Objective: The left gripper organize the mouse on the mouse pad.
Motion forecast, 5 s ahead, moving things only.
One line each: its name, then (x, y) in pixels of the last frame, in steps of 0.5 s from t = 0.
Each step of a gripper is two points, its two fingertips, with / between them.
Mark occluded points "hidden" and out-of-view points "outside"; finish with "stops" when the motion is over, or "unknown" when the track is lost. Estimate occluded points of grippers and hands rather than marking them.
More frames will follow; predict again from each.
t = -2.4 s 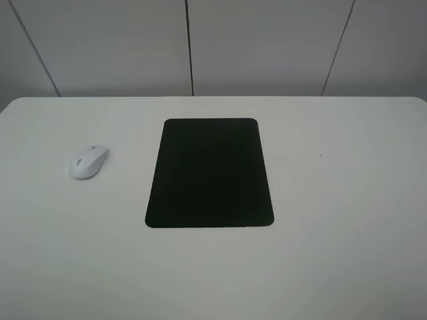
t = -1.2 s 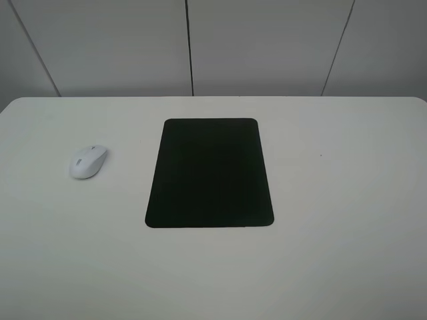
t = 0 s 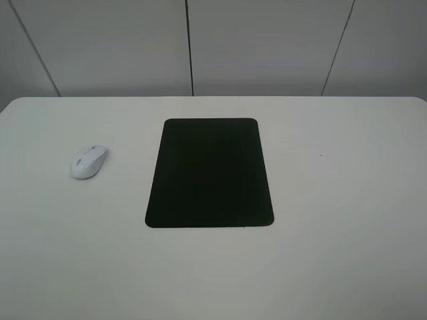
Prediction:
left gripper: outside outside (26, 122)/(66, 128) (44, 123)/(82, 125) (56, 141)/(95, 142) (60, 151)/(98, 154) (64, 158)/(100, 162) (68, 159)/(104, 164) (69, 163)/(107, 166) stops

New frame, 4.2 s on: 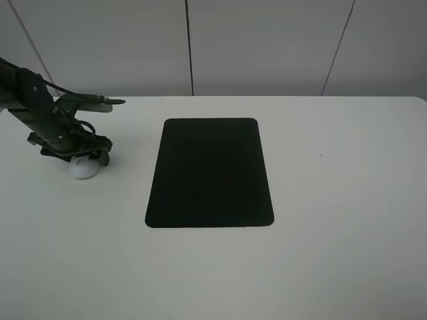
white computer mouse: (88, 162) (89, 161) (90, 161) (98, 158) (128, 145) (159, 133) (194, 143) (208, 152) (210, 151) (211, 153) (212, 155)
left gripper: (70, 163)/(107, 166) (71, 162)/(107, 164) (73, 161)/(107, 162) (80, 158)/(114, 158) (112, 145)/(144, 145) (143, 133)/(175, 131) (178, 143)/(210, 143) (191, 152)/(224, 152) (194, 151)/(227, 151) (191, 150)/(227, 150) (188, 148)/(228, 149)

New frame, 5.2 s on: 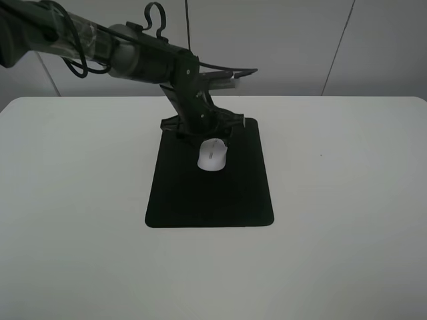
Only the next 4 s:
left gripper: (187, 146)/(229, 147) (178, 127)/(224, 130) (134, 85)/(176, 93) (54, 85)/(95, 93) (0, 85)/(39, 93) outside outside outside outside

